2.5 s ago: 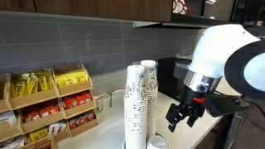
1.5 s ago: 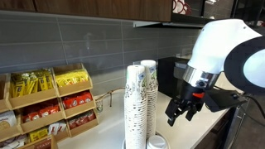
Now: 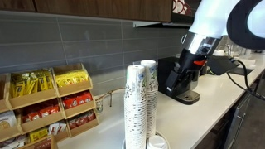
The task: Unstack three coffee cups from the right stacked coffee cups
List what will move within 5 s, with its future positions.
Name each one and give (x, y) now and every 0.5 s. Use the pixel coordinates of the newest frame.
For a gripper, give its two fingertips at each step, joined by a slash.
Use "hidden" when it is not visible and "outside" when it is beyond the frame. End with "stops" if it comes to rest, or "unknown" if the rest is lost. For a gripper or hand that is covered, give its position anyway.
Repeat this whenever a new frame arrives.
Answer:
gripper: (182, 89)/(169, 95) (183, 72)/(172, 79) (178, 60)/(166, 66) (168, 56)/(156, 62) (161, 53)/(148, 59) (158, 49)/(145, 54) (154, 49)/(142, 54) (155, 52)/(143, 57) (155, 55)/(143, 60) stops

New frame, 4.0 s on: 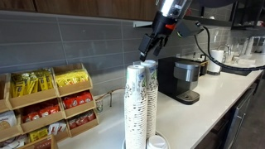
gripper: (155, 55)/(143, 60) (156, 56)/(144, 61) (156, 56)/(144, 61) (156, 56)/(144, 61) (156, 56)/(144, 61) (155, 57)/(143, 61) (155, 58)/(143, 62) (152, 60)/(144, 63) (148, 58)/(147, 59) (148, 57)/(146, 57) (152, 54)/(143, 57)

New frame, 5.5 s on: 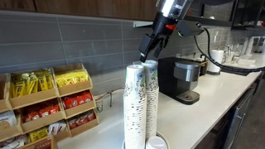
three nested patterned paper cups: (149, 77) (149, 77) (149, 76) (149, 75) (149, 72) (148, 70) (149, 63) (151, 49) (156, 39) (167, 49) (179, 69)
gripper: (155, 56)/(143, 61) (156, 60)/(144, 65) (154, 63)/(145, 67) (153, 62)/(145, 65) (154, 59)/(145, 62) (153, 56)/(144, 60) (154, 49)/(145, 52) (157, 34)/(148, 35) (163, 21)/(154, 21) (173, 37)/(164, 39) (183, 57)/(176, 61)

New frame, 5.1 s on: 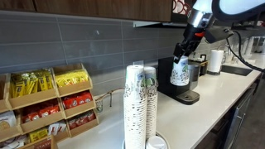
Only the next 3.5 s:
three nested patterned paper cups: (180, 72) (181, 74) (183, 89) (187, 100) (188, 103) (187, 108) (186, 113) (186, 115)
gripper: (184, 59)/(177, 62) (186, 61)/(178, 64) (185, 77)/(179, 81) (189, 89)/(185, 93) (189, 93)/(186, 96) (189, 97)/(186, 101) (188, 102)/(185, 106) (186, 91)/(183, 97)

